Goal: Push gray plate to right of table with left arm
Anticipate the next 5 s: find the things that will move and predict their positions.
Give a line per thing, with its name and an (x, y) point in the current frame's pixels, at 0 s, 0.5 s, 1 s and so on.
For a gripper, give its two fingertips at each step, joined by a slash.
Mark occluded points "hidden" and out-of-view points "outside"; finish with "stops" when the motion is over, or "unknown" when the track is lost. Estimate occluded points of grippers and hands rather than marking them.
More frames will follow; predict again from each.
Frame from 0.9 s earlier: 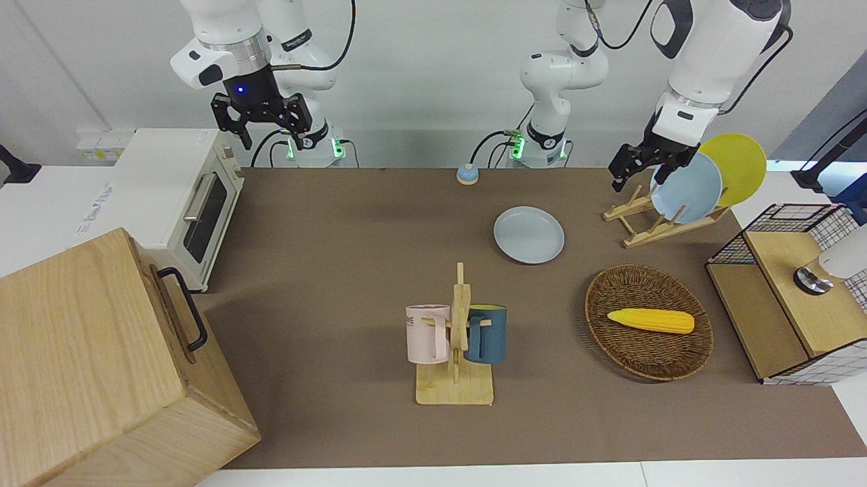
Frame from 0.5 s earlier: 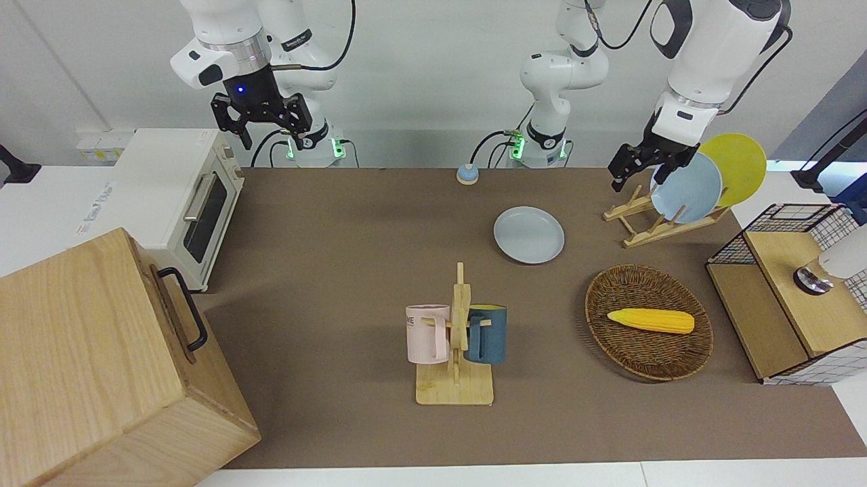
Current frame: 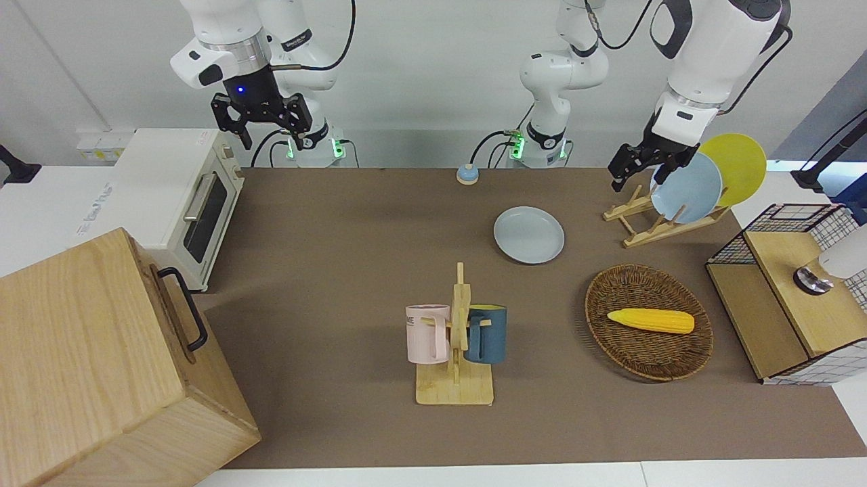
robot's left gripper: (617, 189)/(656, 181) (613, 191)/(651, 183) (599, 203)/(634, 195) (584, 213)/(616, 205) (566, 221)/(594, 213) (551, 222)/(577, 215) (549, 224)/(573, 217) (546, 226)/(569, 220) (550, 227)/(560, 225) (554, 226)/(556, 226) (542, 226)/(543, 226)

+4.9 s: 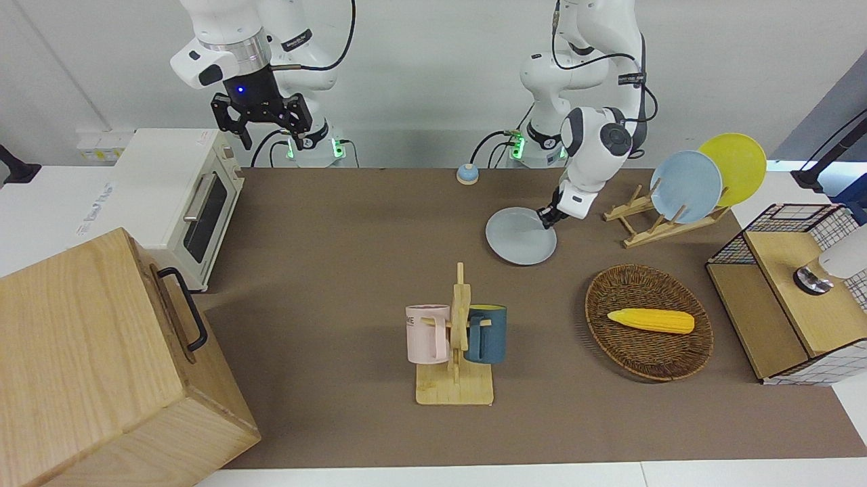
gray plate: (520, 235) (498, 235) (475, 235) (456, 238) (436, 240) (412, 245) (388, 250) stops
robot's left gripper: (546, 226)/(547, 226) (524, 226)/(525, 226) (503, 227)/(504, 226) (490, 229)/(491, 229) (469, 234)/(469, 234) (442, 239)/(443, 239) (419, 243)/(420, 243) (406, 245)/(420, 243) (416, 232)/(445, 225) (479, 216)/(510, 208) (570, 214)/(606, 206)

